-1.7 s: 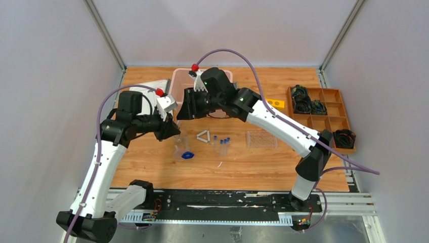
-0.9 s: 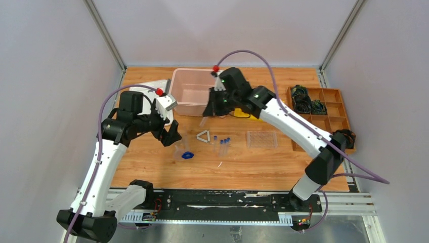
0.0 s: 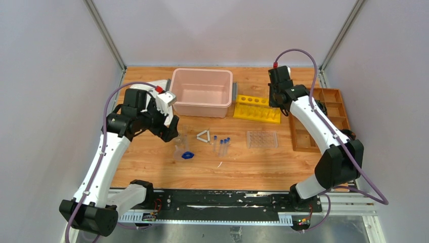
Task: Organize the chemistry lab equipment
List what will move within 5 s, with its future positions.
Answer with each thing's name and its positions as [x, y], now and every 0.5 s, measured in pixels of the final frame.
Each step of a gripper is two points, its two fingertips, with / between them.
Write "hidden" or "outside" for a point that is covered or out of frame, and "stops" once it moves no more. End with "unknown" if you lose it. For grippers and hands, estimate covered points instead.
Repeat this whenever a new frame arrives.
robot's right gripper: [276, 103]/[277, 103] [274, 104]/[275, 104] [274, 101]/[274, 101] [273, 102]/[273, 102] [273, 103]/[274, 103] [273, 104]/[273, 104] [272, 106]/[272, 106] [270, 107]/[273, 108] [268, 103]/[274, 104] [229, 136]/[232, 135] [228, 143]/[231, 143]

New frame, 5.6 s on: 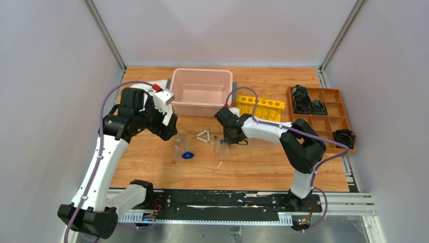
blue-capped test tube: [229, 146] [214, 130] [185, 116] [182, 112] [180, 115] [179, 118] [194, 119] [228, 124] [250, 137] stops
robot's left gripper: [162, 119]/[177, 131] [163, 115]/[179, 128] [174, 114]/[185, 127] [184, 122]/[186, 125] [181, 125]/[182, 126] [179, 125]/[180, 127] [176, 122]/[182, 132] [168, 117]/[182, 131] stops
robot's right gripper: [229, 142]/[230, 142] [212, 122]/[213, 122] [182, 108]/[184, 108] [180, 105]/[181, 104] [178, 102]/[192, 98] [175, 112]/[184, 108] [180, 113]/[180, 113] [236, 114]/[237, 114] [256, 124]/[257, 124] [253, 125]/[253, 125] [252, 125]/[253, 125]

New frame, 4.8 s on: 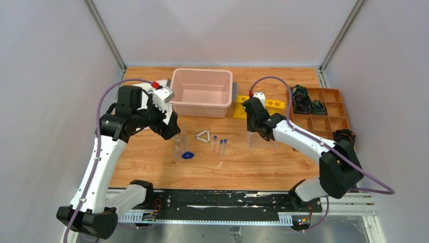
robot's right gripper: [252, 125]/[253, 125] [254, 127]/[255, 127] [253, 130]/[254, 130] [252, 126]/[252, 126] [250, 124]/[251, 124] [244, 126]/[257, 127] [242, 120]/[257, 121] [242, 125]/[256, 126] [240, 126]/[251, 125] [242, 124]/[252, 124] [229, 135]/[235, 134]

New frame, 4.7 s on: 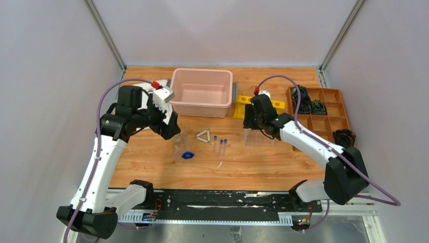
blue-capped test tube: [224, 148] [224, 148] [224, 148] [225, 148] [230, 145] [207, 133] [193, 125] [184, 120] [179, 122] [178, 124] [179, 126]
robot's left gripper: [166, 117]/[181, 130] [166, 117]/[181, 130] [166, 117]/[181, 130] [166, 117]/[180, 130] [166, 117]/[181, 130] [170, 118]/[183, 131] [181, 124]/[187, 132] [185, 128]/[186, 129] [180, 128]/[181, 129] [178, 128]/[179, 130] [173, 123]/[182, 137]
robot's right gripper: [244, 123]/[254, 123] [229, 142]/[234, 142] [224, 144]/[231, 144] [223, 142]/[227, 142] [229, 140]/[231, 140] [207, 124]/[209, 124] [182, 116]/[184, 115] [181, 113]/[184, 112] [177, 112]/[185, 110] [176, 118]/[182, 116] [181, 118]/[183, 118]

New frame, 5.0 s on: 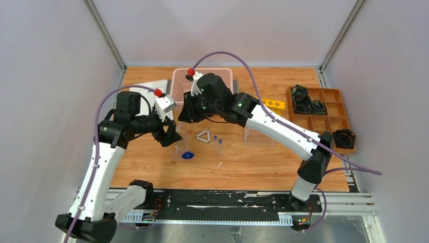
blue-capped test tube: [179, 126] [207, 132] [235, 138] [246, 141] [246, 141] [246, 140] hidden hidden hidden hidden hidden
blue-capped test tube: [221, 148] [221, 148] [221, 148] [221, 148] [221, 148] [221, 148] [221, 148] [221, 148] [220, 148] [214, 142] [199, 125]
robot's left gripper: [173, 123]/[182, 137] [168, 119]/[181, 133] [167, 119]/[181, 132] [166, 119]/[181, 132] [166, 119]/[180, 132] [165, 115]/[179, 128] [164, 112]/[179, 125] [163, 112]/[178, 125] [162, 113]/[178, 125] [162, 113]/[178, 126] [171, 118]/[184, 132]
robot's right gripper: [180, 118]/[182, 117] [242, 122]/[244, 122] [250, 128]/[252, 128] [248, 129]/[250, 129] [248, 130]/[250, 130] [247, 133]/[251, 133] [241, 126]/[249, 126] [221, 141]/[227, 141] [218, 143]/[222, 142] [219, 139]/[219, 139] [199, 115]/[199, 115]

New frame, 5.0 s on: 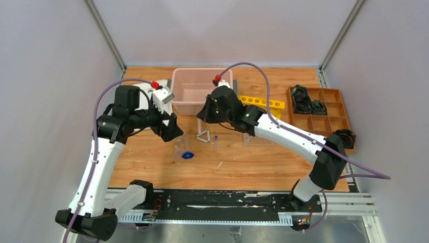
blue-capped test tube: [199, 125] [179, 119] [178, 122] [178, 125] [180, 127] [213, 129] [246, 132] [261, 133] stops
robot's left gripper: [171, 118]/[184, 132] [180, 123]/[187, 130] [182, 127]/[182, 127] [178, 130]/[179, 131] [177, 130]/[178, 132] [167, 121]/[180, 136] [164, 120]/[179, 133] stops
robot's right gripper: [200, 116]/[200, 116] [180, 109]/[180, 109] [180, 110]/[189, 109] [176, 117]/[183, 115] [179, 121]/[179, 121] [229, 116]/[230, 116] [266, 127]/[267, 127] [264, 126]/[264, 126] [262, 125]/[263, 125] [260, 126]/[264, 126] [258, 119]/[266, 120]

